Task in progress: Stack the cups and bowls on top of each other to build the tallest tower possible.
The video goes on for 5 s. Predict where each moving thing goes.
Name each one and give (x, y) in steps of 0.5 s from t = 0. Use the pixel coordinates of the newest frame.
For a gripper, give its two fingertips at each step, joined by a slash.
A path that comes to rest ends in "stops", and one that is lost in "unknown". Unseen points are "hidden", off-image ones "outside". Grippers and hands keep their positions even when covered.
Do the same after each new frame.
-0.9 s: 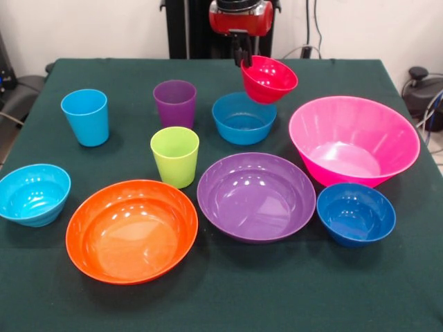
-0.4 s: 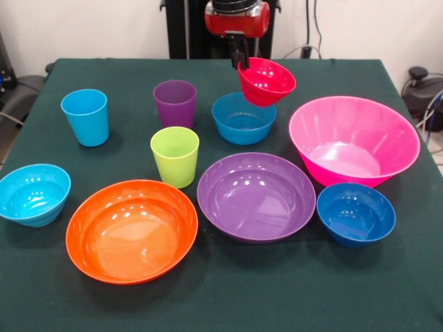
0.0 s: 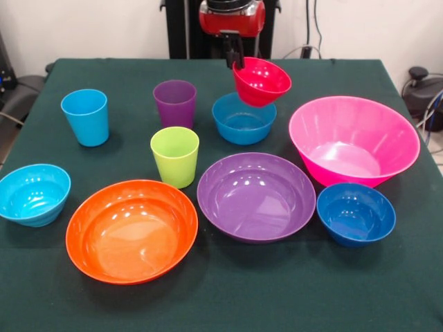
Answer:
small red bowl: (262, 82) (260, 86) (261, 89) (259, 89) stops
gripper: (237, 69)/(237, 69) (237, 73)/(237, 73) (236, 75)/(236, 75) (234, 75)/(234, 75) stops

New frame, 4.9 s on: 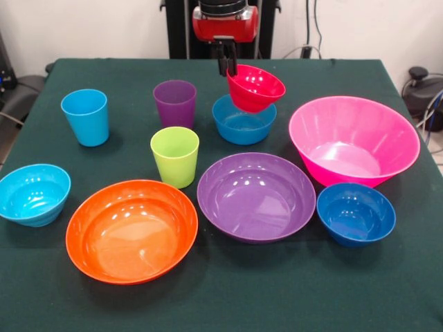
small red bowl: (255, 89) (257, 89) (257, 89) (257, 89) (256, 89) (242, 110) (245, 109) stops
gripper: (231, 75)/(231, 75) (232, 75)/(232, 75) (232, 75)/(232, 75) (232, 75)/(232, 75) (232, 75)/(232, 75) (243, 76)/(221, 75) (242, 76)/(221, 75) (241, 76)/(220, 75) (240, 55)/(216, 53) (267, 51)/(240, 50) (303, 74)/(274, 75)

